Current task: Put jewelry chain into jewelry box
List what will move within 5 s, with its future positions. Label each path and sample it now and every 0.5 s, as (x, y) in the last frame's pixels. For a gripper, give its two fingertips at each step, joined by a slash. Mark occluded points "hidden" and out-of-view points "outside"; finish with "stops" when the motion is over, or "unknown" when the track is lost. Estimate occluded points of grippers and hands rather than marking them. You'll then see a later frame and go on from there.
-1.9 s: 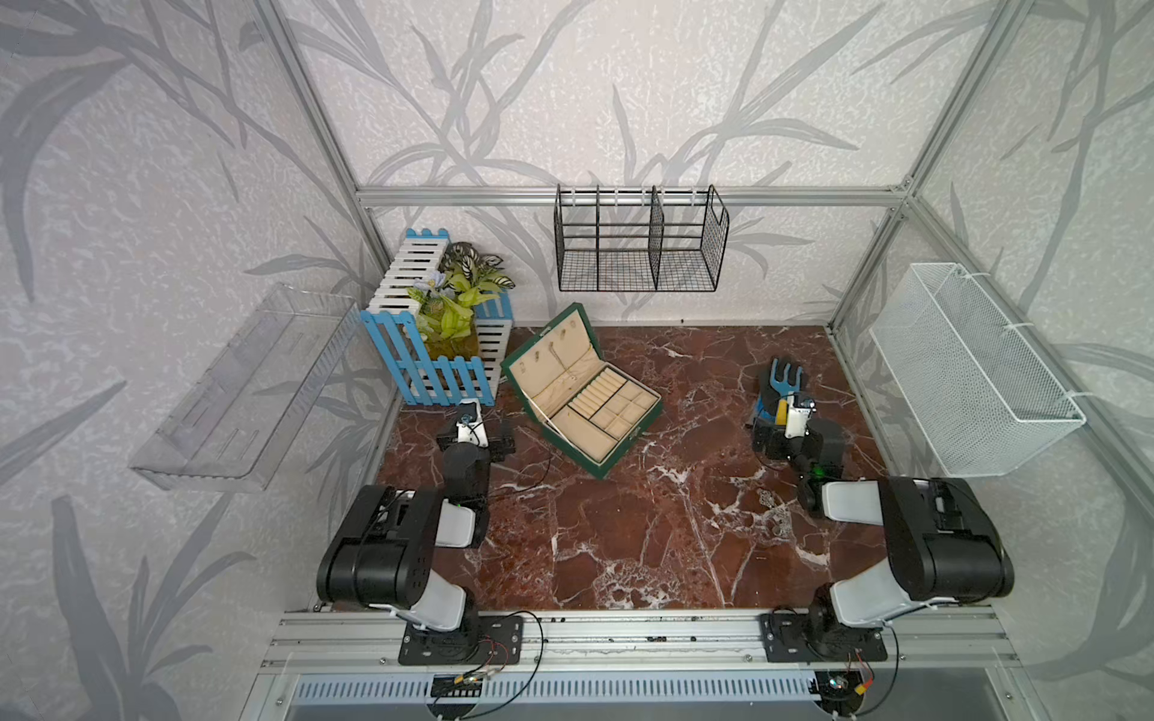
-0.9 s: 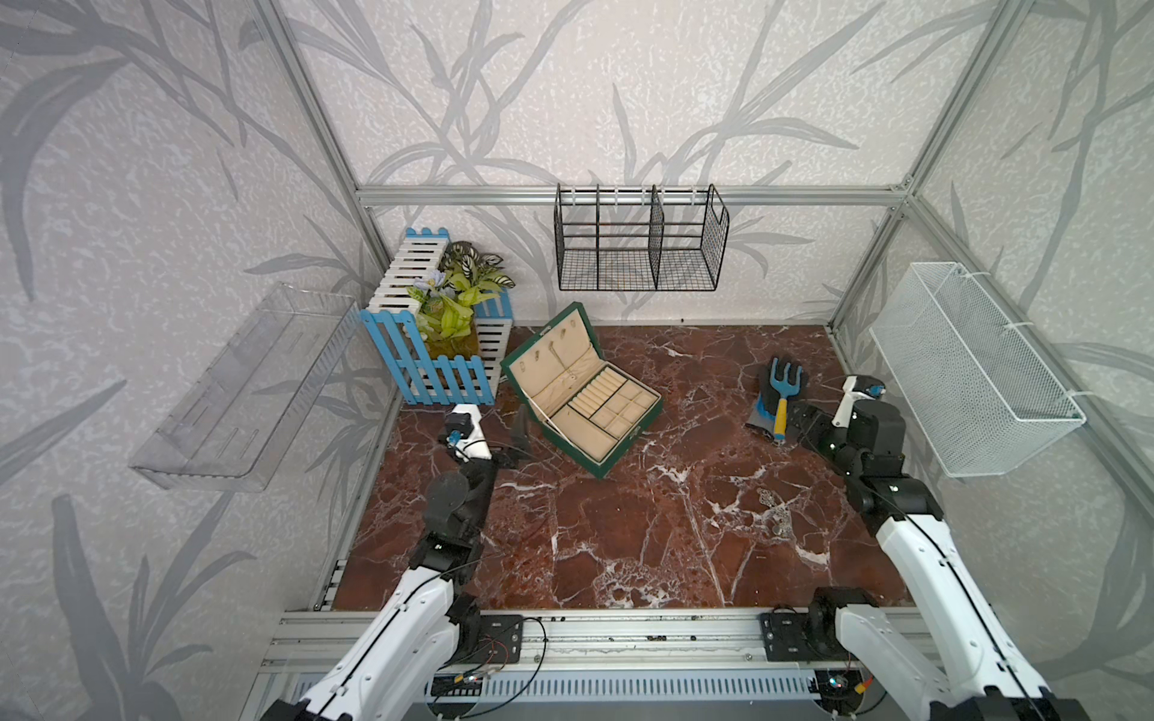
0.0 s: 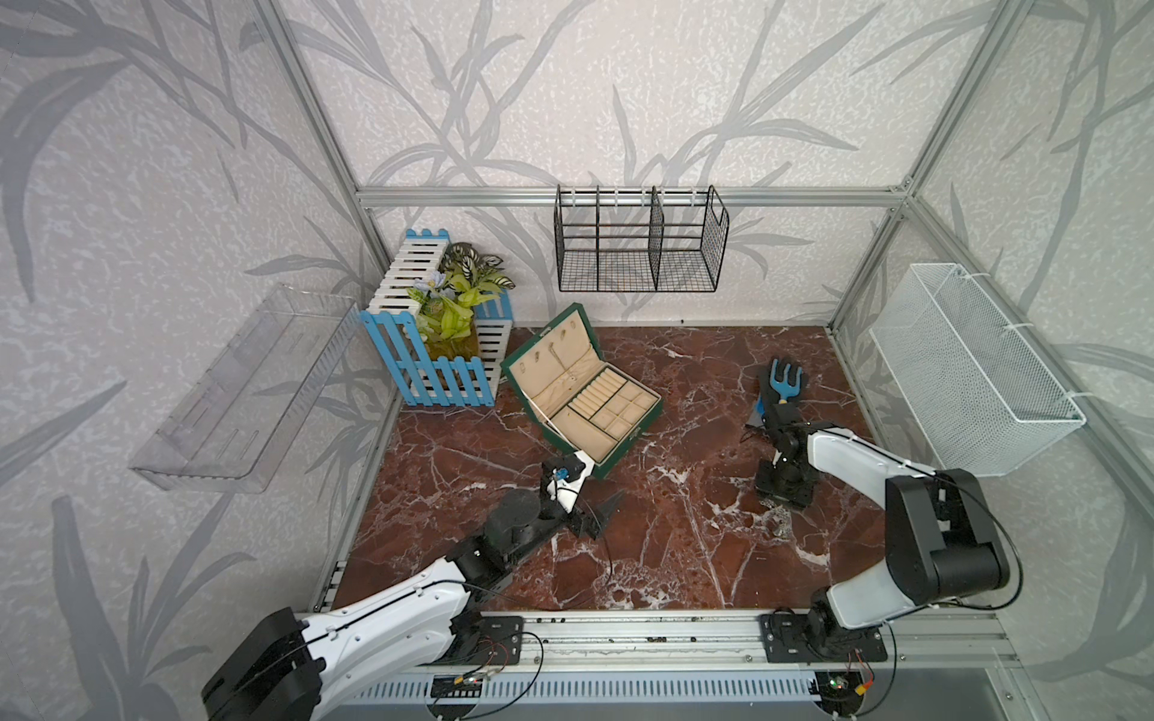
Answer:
thin jewelry chain: (766, 499) (765, 499) (749, 494) (742, 487) (737, 482) (733, 477) (731, 474) (730, 474) (736, 477) (726, 488) (713, 492)
robot's left gripper: (589, 458)/(624, 494) (592, 460)/(626, 497) (614, 467)/(645, 506) (664, 470)/(684, 505) (693, 477)/(709, 508) (705, 480)/(718, 508) (715, 487)/(723, 507) (718, 493)/(722, 504) (717, 496)/(717, 496) (690, 476)/(690, 476) (697, 463)/(697, 463)
robot's right gripper: (762, 497)/(783, 504) (759, 495)/(769, 498) (740, 489)/(741, 489) (739, 466)/(741, 466) (737, 458)/(738, 459) (735, 455)/(736, 456) (733, 451)/(734, 451) (732, 451)/(733, 451) (737, 449)/(738, 450) (729, 473)/(746, 478) (696, 482)/(716, 474)

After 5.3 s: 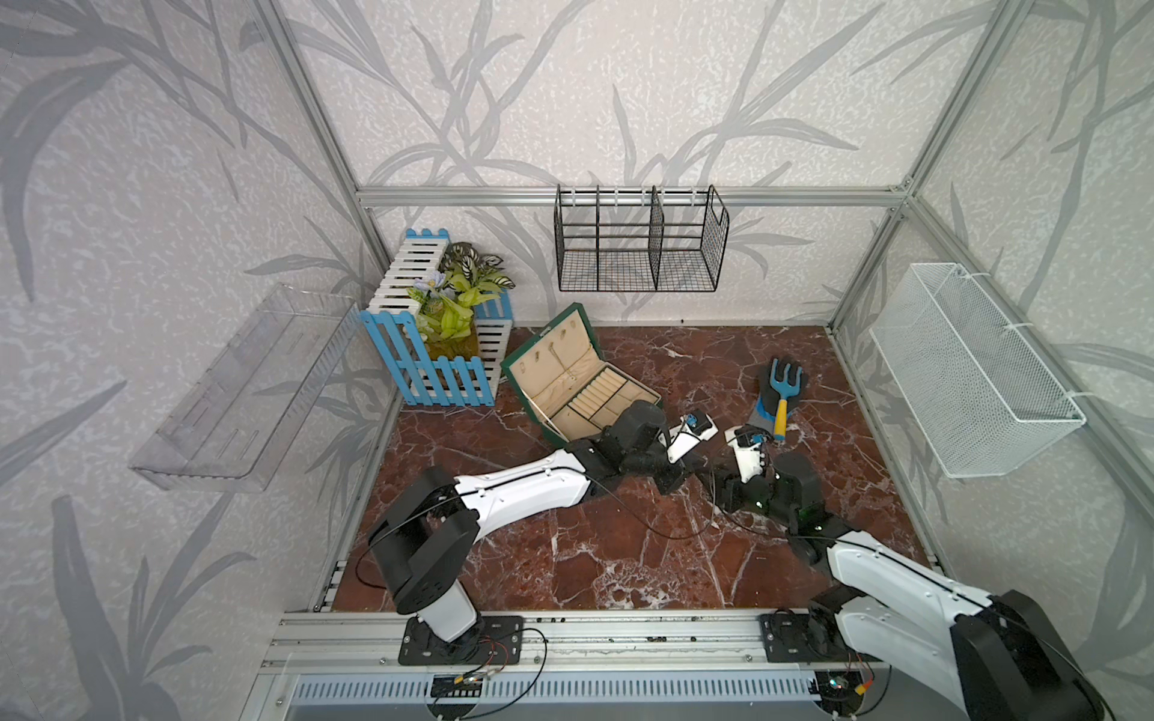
green jewelry box: (581, 391) (581, 391) (581, 391) (581, 391) (581, 391) (580, 392) (598, 430) (620, 467) (626, 476) stops
thin jewelry chain: (709, 490) (709, 485) (701, 465) (709, 476) (710, 476) (712, 475) (722, 466) (723, 466) (710, 473) (700, 477) (698, 478)
robot's left gripper: (704, 463)/(704, 463) (707, 461)/(707, 461) (686, 473)/(686, 473) (658, 445)/(673, 459) (635, 407)/(651, 418) (641, 420)/(643, 422) (645, 482)/(647, 485) (662, 531)/(671, 561) (633, 412)/(648, 433) (634, 405)/(643, 422) (636, 402)/(644, 419)
robot's right gripper: (697, 470)/(713, 461) (699, 454)/(708, 449) (709, 451)/(709, 451) (710, 452)/(711, 451) (712, 454)/(713, 454) (713, 455)/(714, 455) (726, 434)/(727, 434) (725, 439)/(726, 439) (707, 452)/(707, 451) (697, 457)/(698, 456) (696, 457)/(697, 457)

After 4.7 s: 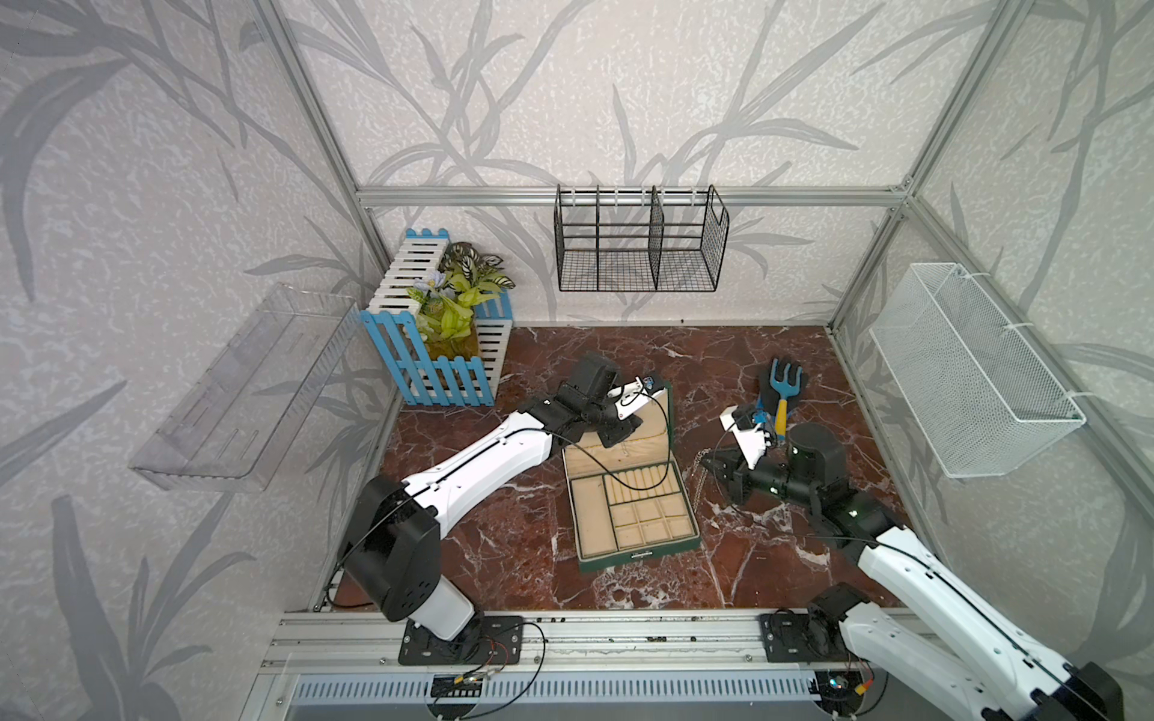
thin jewelry chain: (698, 478) (698, 478) (698, 478) (698, 478) (698, 478) (696, 474) (673, 446) (649, 432) (634, 429) stops
robot's left gripper: (633, 406)/(642, 423) (639, 399)/(647, 416) (643, 403)/(646, 411) (639, 411)/(639, 411) (638, 417)/(638, 417) (635, 414)/(640, 433) (603, 380)/(627, 407) (612, 410)/(633, 431) stops
robot's right gripper: (697, 456)/(697, 455) (696, 457)/(696, 457) (697, 458)/(698, 458) (697, 459)/(697, 458) (697, 458)/(697, 458) (698, 457)/(698, 456) (673, 427)/(673, 427) (638, 407)/(638, 407) (627, 409)/(627, 409) stops

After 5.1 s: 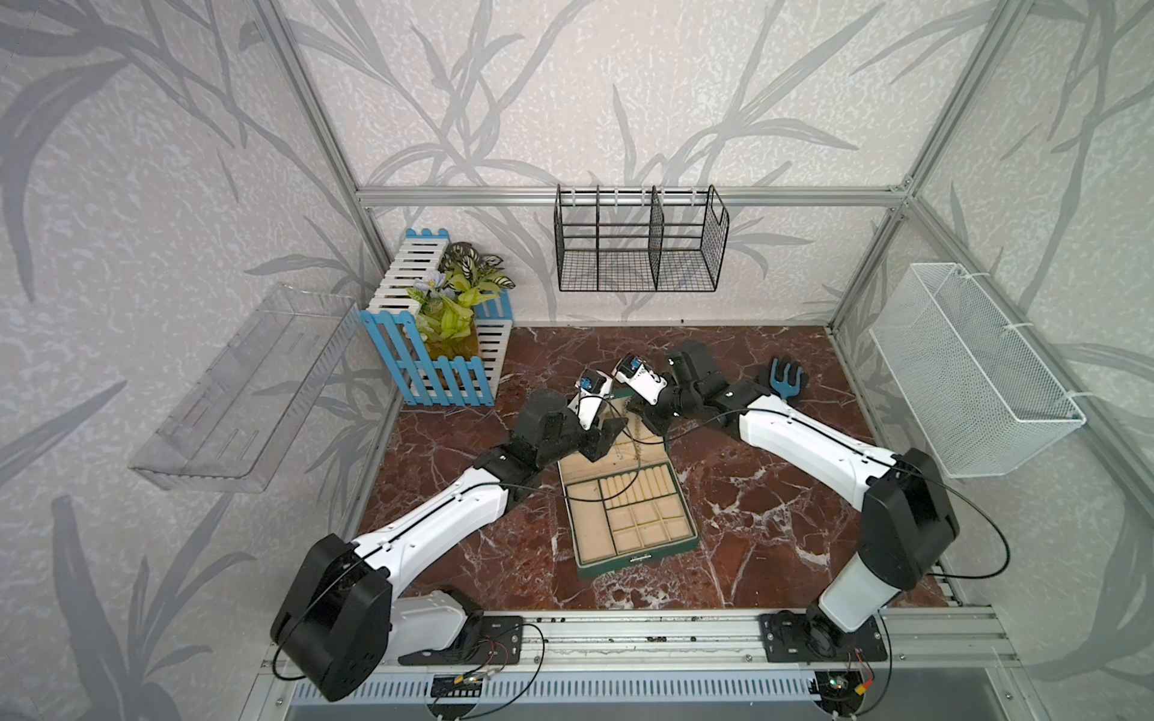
robot's left gripper: (607, 406)/(626, 421) (606, 406)/(625, 421) (599, 404)/(621, 420) (600, 370)/(633, 404) (609, 380)/(634, 415) (611, 382)/(631, 413) (616, 388)/(629, 409) (619, 394)/(627, 407) (621, 385)/(636, 408) (619, 432)/(628, 445) (609, 448)/(618, 459)
robot's right gripper: (626, 407)/(627, 405) (623, 406)/(626, 402) (628, 409)/(636, 398) (648, 441)/(670, 419) (652, 459)/(676, 439) (653, 460)/(677, 441) (656, 462)/(680, 444) stops

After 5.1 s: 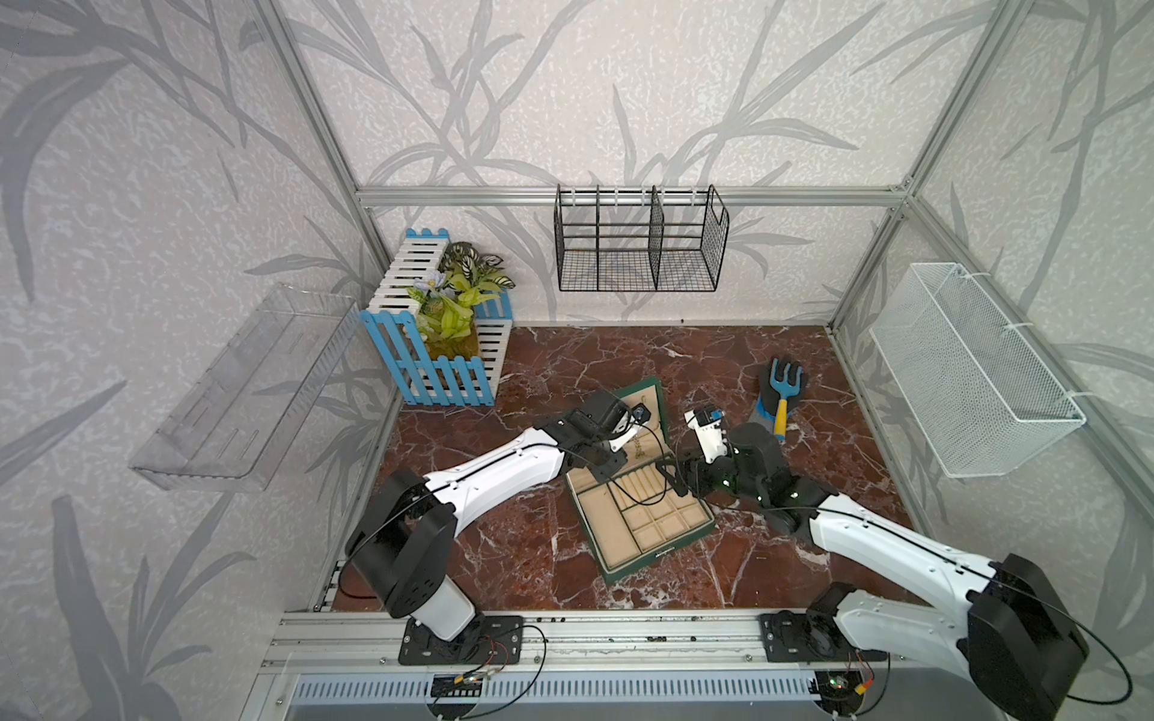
robot's right gripper: (657, 464)/(682, 452) (653, 466)/(677, 455) (652, 467)/(675, 456) (645, 457)/(663, 451) (632, 442)/(640, 441) (622, 434)/(629, 434) (621, 435)/(627, 434) (621, 430)/(621, 430) (626, 433)/(626, 433) (629, 447)/(629, 447) (626, 453)/(631, 452)

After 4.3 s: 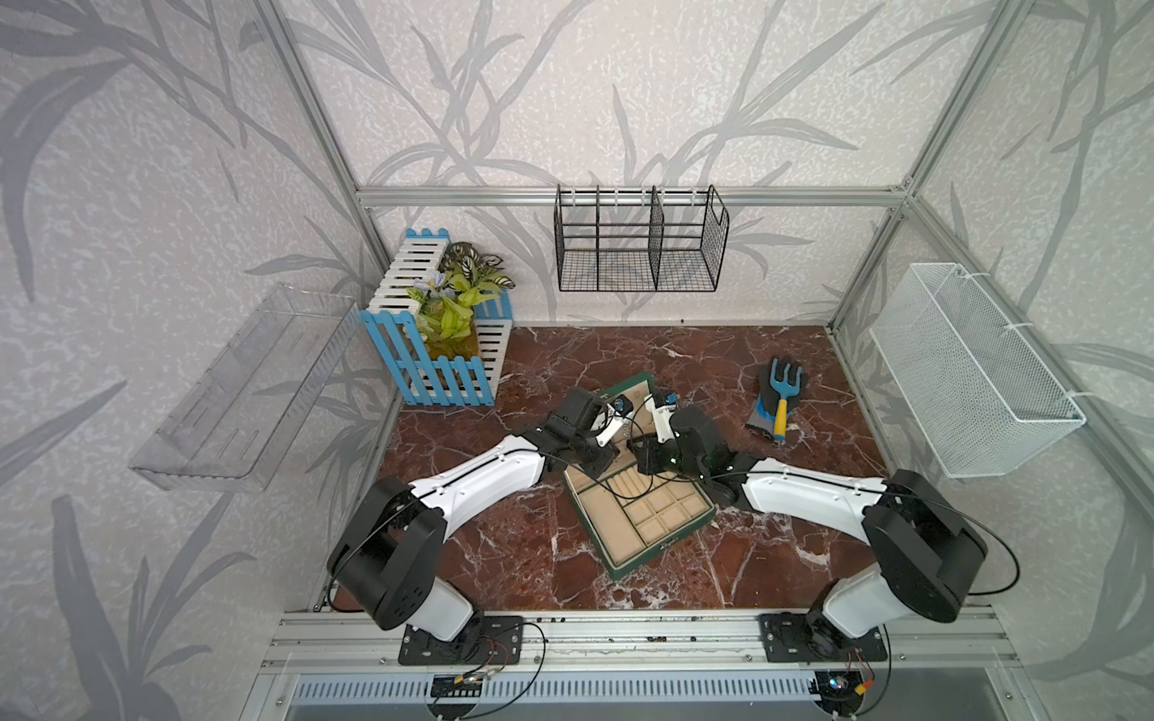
robot's left gripper: (612, 449)/(612, 449) (612, 449)/(612, 449) (612, 449)/(612, 449) (612, 449)/(612, 449) (612, 449)/(612, 449) (612, 449)/(612, 449) (612, 449)/(612, 449) (612, 449)/(612, 449) (612, 449)/(612, 449) (600, 435)/(614, 449) (524, 416)/(568, 429)
robot's right gripper: (629, 444)/(629, 444) (628, 452)/(628, 452) (634, 445)/(643, 443) (635, 448)/(644, 445) (635, 441)/(635, 441) (639, 418)/(639, 418) (631, 407)/(631, 407) (629, 417)/(630, 417) (628, 423)/(641, 420) (661, 428)/(688, 421) (762, 426)/(803, 433)

